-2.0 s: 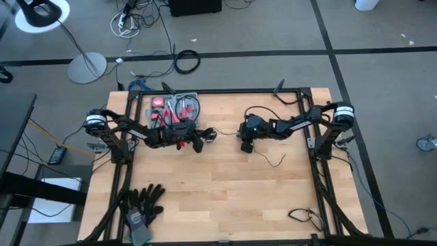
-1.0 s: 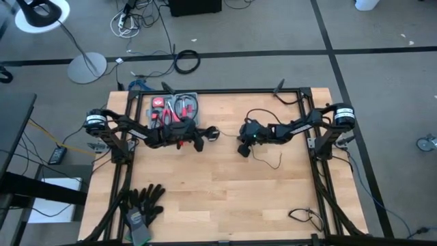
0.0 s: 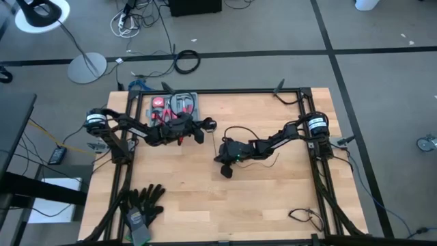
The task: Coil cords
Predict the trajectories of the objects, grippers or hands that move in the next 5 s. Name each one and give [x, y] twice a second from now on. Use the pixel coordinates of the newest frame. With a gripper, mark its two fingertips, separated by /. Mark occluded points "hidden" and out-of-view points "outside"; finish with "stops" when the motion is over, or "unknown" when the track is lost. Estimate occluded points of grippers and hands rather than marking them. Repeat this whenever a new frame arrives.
black wire spool: [210, 125] [207, 118] [208, 124] [208, 131] [210, 135] [210, 135] [211, 135] [211, 135] [213, 138] stops
thin black wire: [234, 159] [224, 156] [218, 152] [226, 143] [230, 135] [237, 134] [238, 137] [239, 140] [243, 145] stops
robot's left gripper: [205, 121]/[205, 121] [202, 116]/[202, 116] [203, 121]/[203, 121] [205, 128]/[205, 128] [206, 132]/[206, 132] [206, 132]/[206, 132] [207, 131]/[207, 131] [207, 131]/[207, 131] [209, 136]/[209, 136] stops
robot's right gripper: [214, 162]/[214, 162] [214, 166]/[214, 166] [203, 158]/[203, 158] [204, 143]/[204, 143] [212, 130]/[212, 130] [225, 130]/[225, 130] [234, 143]/[234, 143] [235, 150]/[235, 149] [243, 153]/[243, 153] [239, 150]/[239, 149] [238, 147]/[239, 144]

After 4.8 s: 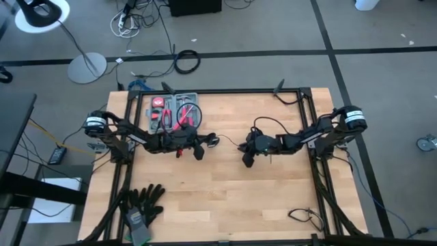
robot's right gripper: [238, 149]/[239, 146] [241, 144]/[243, 139] [238, 139]/[240, 135] [238, 138]/[240, 134] [238, 138]/[240, 134] [238, 138]/[240, 134] [238, 138]/[240, 134] [237, 138]/[239, 134] [235, 141]/[236, 137] [227, 140]/[229, 136] [228, 140]/[230, 136]

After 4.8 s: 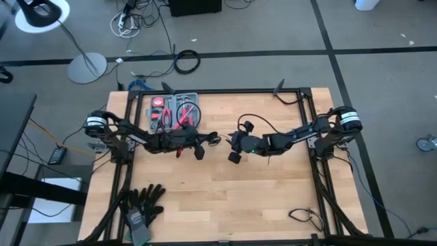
black wire spool: [214, 139] [214, 139] [215, 140] [216, 139] [213, 137] [210, 135] [203, 135] [205, 136] [210, 132] [208, 136] [208, 139]
thin black wire: [247, 147] [247, 147] [247, 147] [243, 149] [237, 152] [240, 151] [238, 150] [238, 149] [229, 150] [226, 144] [230, 141]
robot's left gripper: [210, 136]/[210, 136] [210, 136]/[210, 136] [210, 136]/[210, 136] [212, 135]/[212, 135] [209, 132]/[209, 132] [207, 129]/[207, 129] [200, 127]/[200, 127] [203, 128]/[203, 128] [210, 125]/[210, 125] [209, 127]/[209, 127] [208, 132]/[208, 132]
robot's right gripper: [226, 140]/[228, 135] [230, 143]/[232, 140] [232, 143]/[232, 142] [230, 151]/[230, 151] [221, 157]/[221, 157] [234, 153]/[234, 153] [233, 152]/[233, 152] [227, 154]/[227, 154] [211, 155]/[211, 155] [205, 144]/[205, 144] [209, 137]/[209, 137]

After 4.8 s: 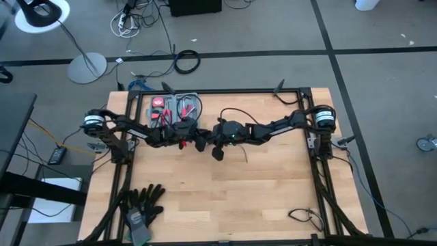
black wire spool: [208, 138] [208, 140] [208, 141] [208, 142] [208, 142] [208, 141] [208, 141] [208, 141] [211, 140] [213, 136] [214, 131]
thin black wire: [228, 141] [232, 141] [237, 140] [237, 139] [235, 139] [234, 139] [234, 139] [234, 139] [235, 139] [230, 145] [223, 145]
robot's left gripper: [208, 131]/[208, 131] [207, 132]/[207, 132] [207, 134]/[207, 134] [208, 135]/[208, 135] [208, 134]/[208, 134] [208, 134]/[208, 134] [208, 134]/[208, 134] [208, 133]/[208, 133] [210, 132]/[210, 132] [213, 131]/[213, 131] [211, 121]/[211, 121]
robot's right gripper: [205, 140]/[205, 140] [216, 138]/[217, 137] [224, 138]/[225, 137] [231, 135]/[232, 134] [239, 141]/[240, 141] [234, 139]/[234, 138] [232, 139]/[233, 135] [230, 139]/[232, 135] [232, 142]/[232, 142] [220, 148]/[220, 148] [213, 149]/[213, 149]

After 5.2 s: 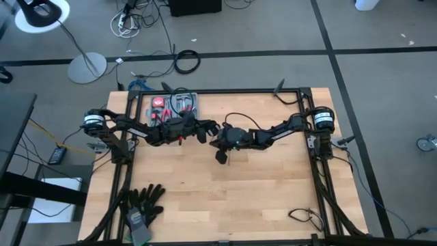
black wire spool: [213, 128] [212, 132] [209, 136] [208, 137] [207, 140] stops
thin black wire: [220, 144] [214, 146] [213, 146] [215, 143] [219, 139] [224, 138] [227, 139] stops
robot's left gripper: [211, 121]/[211, 121] [210, 124]/[210, 124] [209, 128]/[209, 128] [209, 129]/[209, 129] [208, 132]/[208, 132] stops
robot's right gripper: [210, 145]/[210, 145] [202, 150]/[202, 150] [205, 146]/[205, 146] [203, 142]/[203, 142] [208, 135]/[208, 134] [218, 137]/[218, 136] [232, 143]/[233, 142] [246, 143]/[247, 142] [236, 142]/[236, 141] [217, 135]/[218, 133] [212, 140]/[213, 137]

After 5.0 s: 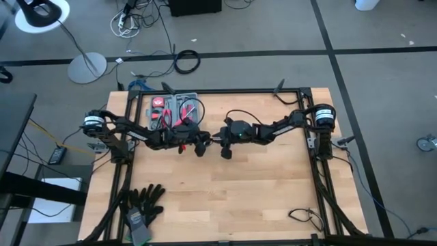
robot's right gripper: [212, 140]/[213, 137] [212, 142]/[212, 142] [212, 142]/[212, 142] [212, 141]/[212, 141] [213, 142]/[213, 142] [214, 143]/[214, 143] [214, 143]/[214, 143] [214, 143]/[214, 143] [214, 143]/[214, 143] [218, 140]/[218, 139] [247, 137]/[247, 135]

